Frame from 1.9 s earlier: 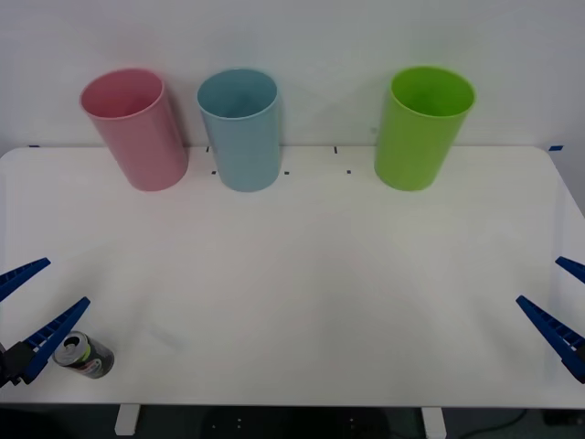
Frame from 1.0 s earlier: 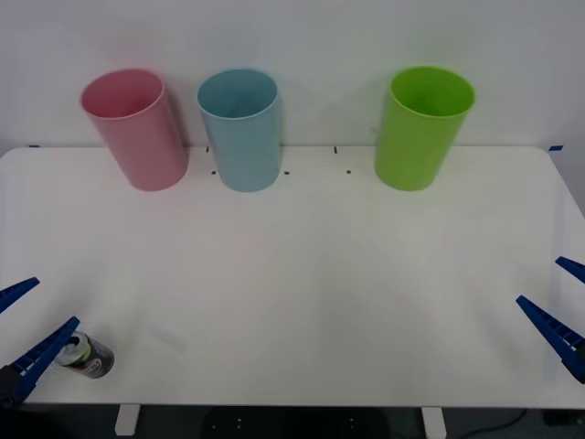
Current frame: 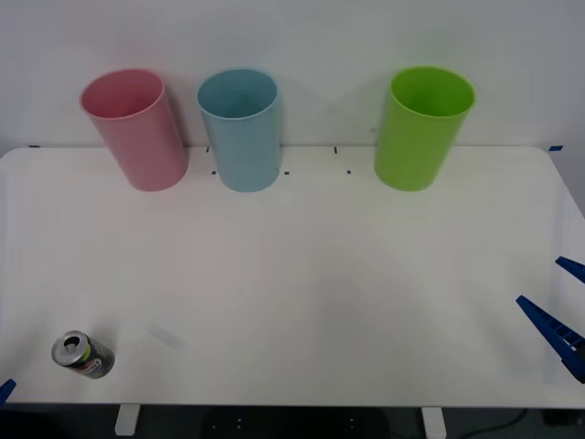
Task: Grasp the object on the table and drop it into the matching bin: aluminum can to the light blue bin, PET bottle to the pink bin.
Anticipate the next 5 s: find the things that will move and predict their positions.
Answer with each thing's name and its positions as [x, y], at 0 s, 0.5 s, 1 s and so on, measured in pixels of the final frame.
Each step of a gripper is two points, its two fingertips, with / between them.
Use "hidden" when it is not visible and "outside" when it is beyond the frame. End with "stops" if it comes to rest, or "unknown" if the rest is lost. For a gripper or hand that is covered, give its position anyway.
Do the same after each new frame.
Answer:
robot's left gripper: [9, 383]/outside [0, 406]/outside [15, 411]/outside [44, 402]/outside [70, 387]/[23, 358] [94, 382]/[50, 353] [114, 369]/[70, 342] [125, 359]/[82, 333] [129, 352]/[87, 328] [127, 352]/[86, 329] [114, 342]/[103, 336]

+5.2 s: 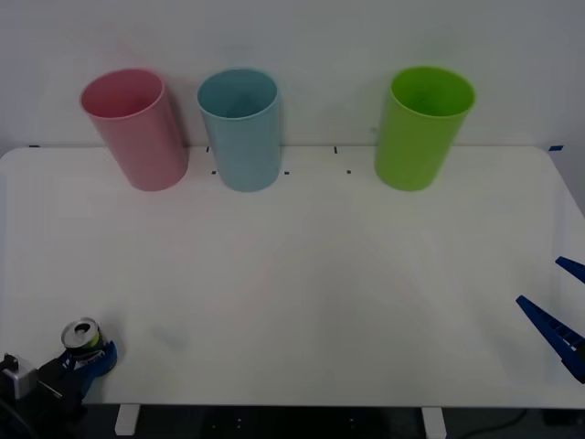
black Pepsi aluminum can: [90, 347] [89, 327] [89, 307] [115, 255] [139, 199] [137, 153] [150, 117] [172, 86] [195, 55] [213, 43] [228, 35]
robot's left gripper: [110, 339]/[106, 337] [103, 333]/[100, 332] [105, 303]/[102, 302] [136, 248]/[133, 246] [161, 192]/[158, 190] [157, 144]/[153, 143] [158, 101]/[155, 101] [176, 66]/[173, 66] [209, 50]/[205, 50] [229, 37]/[225, 38] [237, 34]/[233, 34]

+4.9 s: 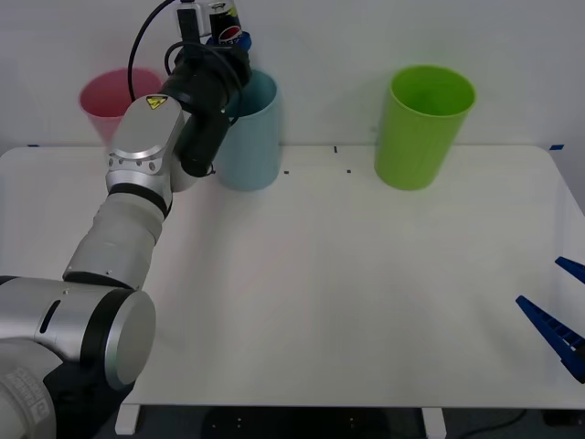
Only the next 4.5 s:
robot's left gripper: [237, 33]/[233, 34] [236, 33]/[232, 33] [253, 33]/[214, 34] [259, 33]/[207, 34] [237, 45]/[188, 48] [197, 67]/[151, 68] [166, 101]/[121, 95] [123, 144]/[78, 127] [68, 184]/[23, 157] [34, 233]/outside

